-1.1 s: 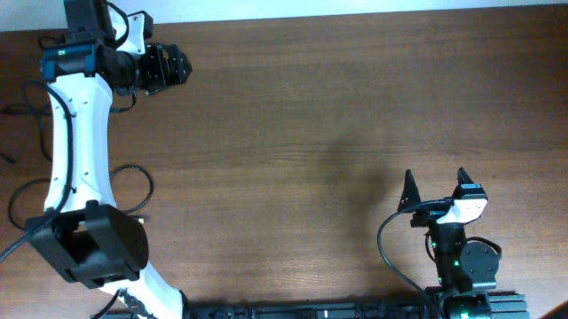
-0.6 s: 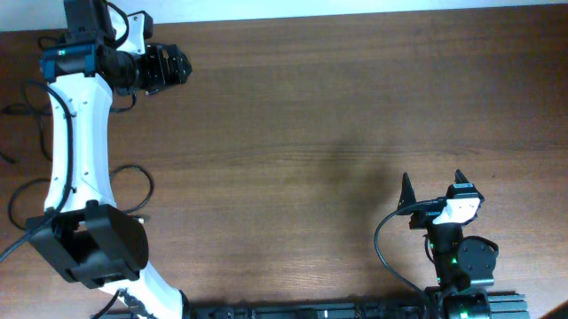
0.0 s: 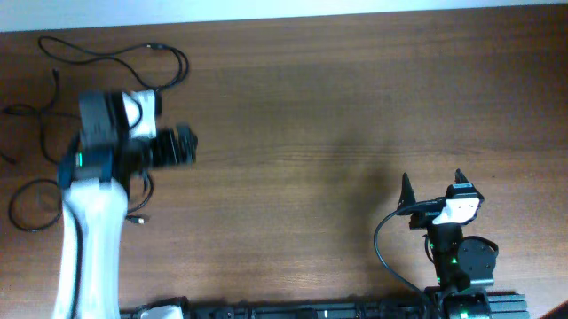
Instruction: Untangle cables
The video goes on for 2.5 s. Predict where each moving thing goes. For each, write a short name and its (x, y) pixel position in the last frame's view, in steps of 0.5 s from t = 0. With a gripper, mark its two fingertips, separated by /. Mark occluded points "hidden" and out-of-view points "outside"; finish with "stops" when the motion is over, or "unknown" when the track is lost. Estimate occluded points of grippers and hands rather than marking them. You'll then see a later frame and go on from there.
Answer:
robot's left gripper: (152, 137)/(194, 130) (177, 163)/(224, 181) (143, 190)/(189, 183) stops

